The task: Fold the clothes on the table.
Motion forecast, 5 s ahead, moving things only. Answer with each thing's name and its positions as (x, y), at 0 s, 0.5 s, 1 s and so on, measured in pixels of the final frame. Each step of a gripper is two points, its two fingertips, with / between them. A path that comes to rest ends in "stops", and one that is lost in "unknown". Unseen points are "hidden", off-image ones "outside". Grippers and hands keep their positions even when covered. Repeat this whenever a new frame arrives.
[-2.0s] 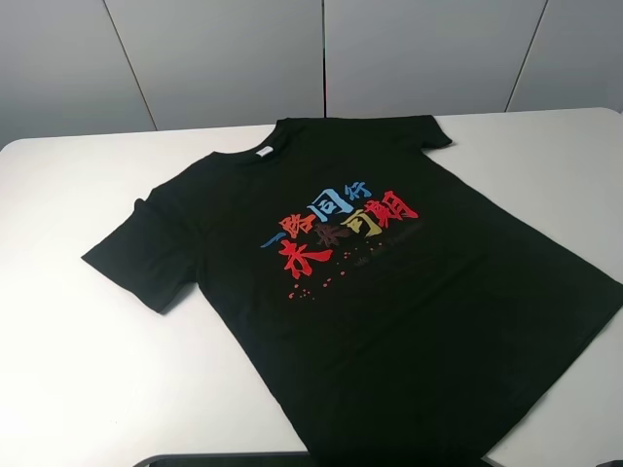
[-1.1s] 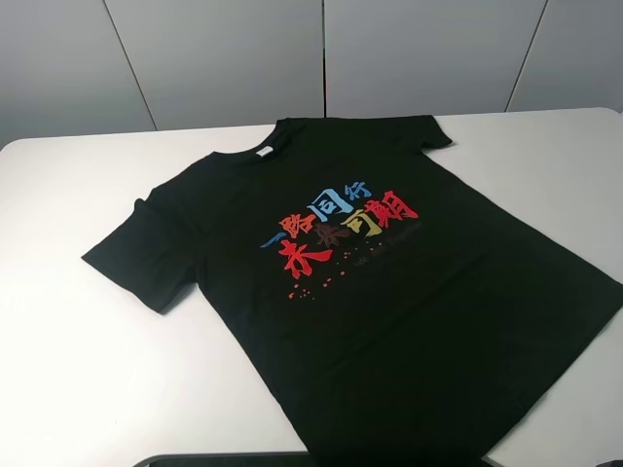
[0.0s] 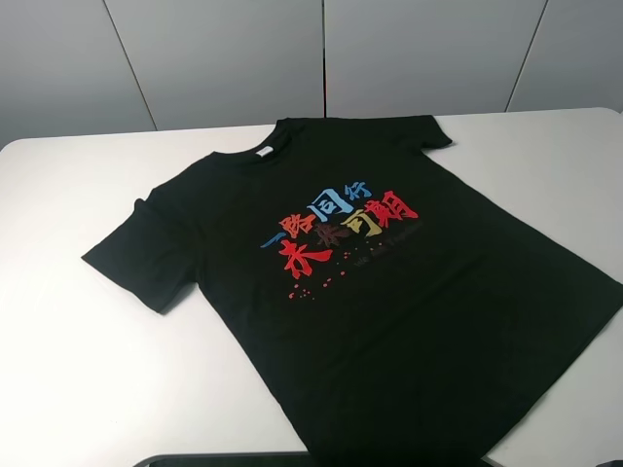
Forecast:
left gripper: outside outside outside (81, 133)/(83, 128) (151, 177)/(154, 172) (228, 242)/(233, 237) (256, 302)/(262, 297) (251, 302)/(258, 296) (242, 319)/(251, 307) (248, 316)/(256, 294) (254, 320)/(259, 287)
right gripper: outside outside outside outside (437, 94)/(442, 98) (435, 132)/(440, 134) (425, 147)/(430, 150) (421, 146)/(426, 149) (419, 146)/(423, 149) (417, 146)/(422, 149) (414, 145)/(419, 148)

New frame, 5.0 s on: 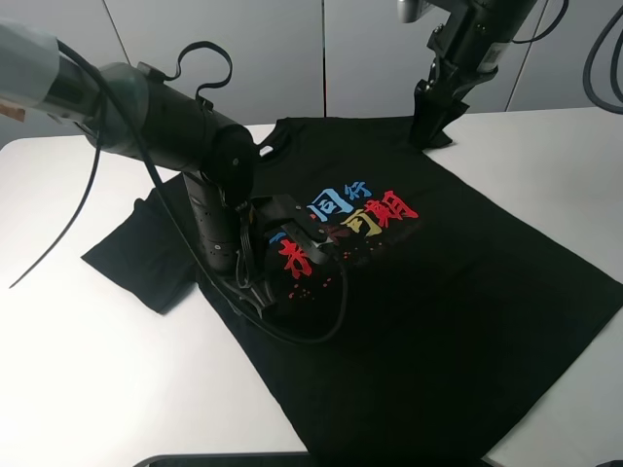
black printed T-shirt: (366, 277) (365, 279) (359, 281) (350, 284) (342, 287) (340, 288) (339, 288) (337, 288) (336, 287) stops
left gripper: (254, 320)/(259, 287) (252, 321)/(258, 288) (245, 324)/(252, 293) (233, 329)/(239, 300) (221, 334)/(227, 306) (218, 335)/(224, 307) (217, 335)/(223, 308) (216, 335)/(222, 309) (215, 335)/(220, 310) (214, 335)/(219, 312) (211, 333)/(216, 316)
right gripper: (414, 145)/(419, 148) (413, 145)/(418, 148) (415, 142)/(421, 152) (421, 135)/(431, 164) (428, 135)/(442, 178) (428, 168)/(449, 205) (428, 169)/(453, 203) (424, 168)/(450, 199) (419, 167)/(447, 196) (415, 166)/(443, 192) (416, 173)/(437, 191)

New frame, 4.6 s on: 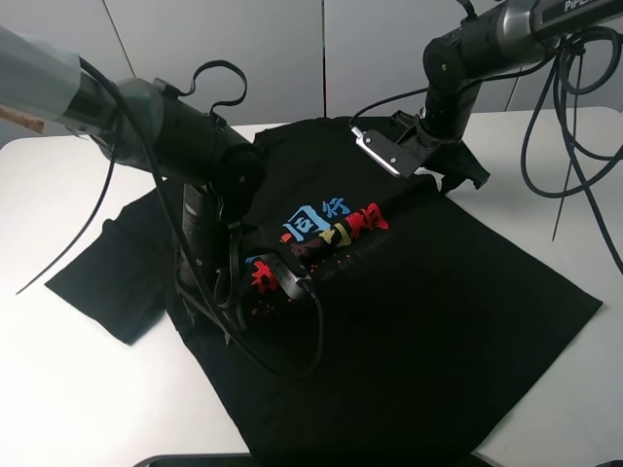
black printed T-shirt: (334, 287) (331, 287) (328, 286) (330, 221) (339, 72) (453, 134) (453, 171) stops
left gripper: (214, 335)/(219, 312) (211, 332)/(215, 317) (208, 330)/(211, 321) (206, 329)/(209, 324) outside (186, 105)/(186, 101) (201, 177)/(203, 165) (243, 177)/(245, 153) (284, 178)/(288, 141) (295, 168)/(298, 130) (301, 157)/(303, 119)
right gripper: (415, 166)/(443, 192) (417, 174)/(436, 191) (418, 181)/(428, 189) (420, 185)/(424, 189) outside (477, 69)/(482, 72) (466, 155)/(471, 158) (468, 167)/(474, 170) (471, 180)/(477, 183) stops

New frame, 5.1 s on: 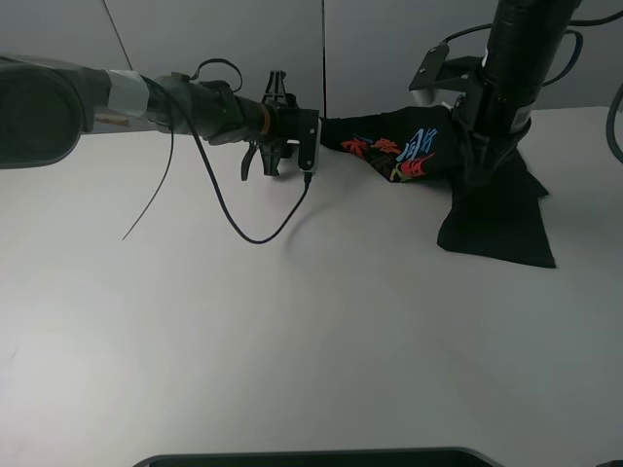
left gripper: (302, 154)/(304, 117) (307, 151)/(309, 115) (313, 149)/(314, 114) (311, 135)/(311, 104) (298, 105)/(298, 85) (285, 75)/(286, 66) (287, 89)/(292, 72) (298, 148)/(304, 130) (316, 188)/(319, 166) (342, 170)/(339, 136) (355, 167)/(349, 135)
right gripper: (471, 182)/(477, 185) (471, 182)/(477, 185) (471, 182)/(477, 185) (480, 169)/(486, 172) (500, 140)/(505, 143) (519, 111)/(525, 114) (532, 102)/(538, 106) stops

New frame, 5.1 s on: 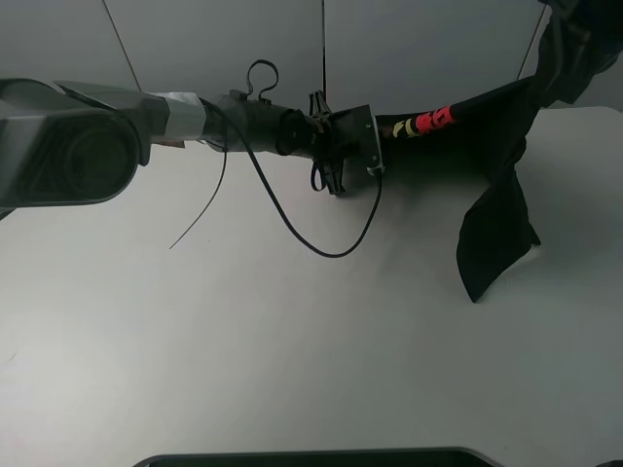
black printed T-shirt: (463, 165) (453, 146) (400, 98) (336, 62) (299, 114) (266, 223) (268, 252) (294, 239) (292, 248) (292, 247) (287, 231)
left gripper: (357, 166)/(350, 136) (327, 113)/(325, 100) (250, 37)/(250, 33) outside outside (92, 185)/(94, 180) (95, 251)/(96, 245) (148, 241)/(149, 235) (173, 250)/(174, 244) (174, 242)/(175, 236) (130, 221)/(131, 216)
right gripper: (534, 101)/(540, 105) (541, 97)/(547, 101) (533, 41)/(539, 45) outside outside (484, 171)/(490, 175) (469, 200)/(474, 205) (434, 188)/(439, 193) (412, 218)/(417, 222) (413, 222)/(418, 225) (450, 203)/(455, 207)

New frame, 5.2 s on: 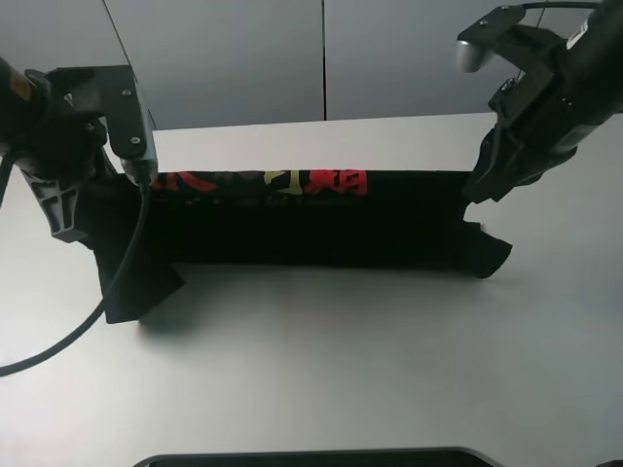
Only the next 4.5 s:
black printed T-shirt: (284, 224) (273, 263) (292, 276) (294, 271) (302, 266) (310, 262) (311, 261) (309, 260) (304, 260) (299, 259)
left gripper: (109, 216)/(110, 210) (86, 242)/(87, 236) (143, 264)/(144, 258) (163, 252)/(164, 246) (181, 237)/(187, 225) (199, 221)/(210, 204) (188, 165)/(198, 151) (180, 147)/(188, 134) (178, 160)/(186, 148) (177, 173)/(184, 161)
right gripper: (467, 195)/(473, 199) (456, 227)/(462, 232) (435, 240)/(441, 244) (425, 243)/(431, 247) (418, 232)/(433, 246) (410, 222)/(435, 244) (420, 221)/(447, 228) (421, 232)/(450, 233) (414, 250)/(445, 256) (406, 268)/(441, 279)

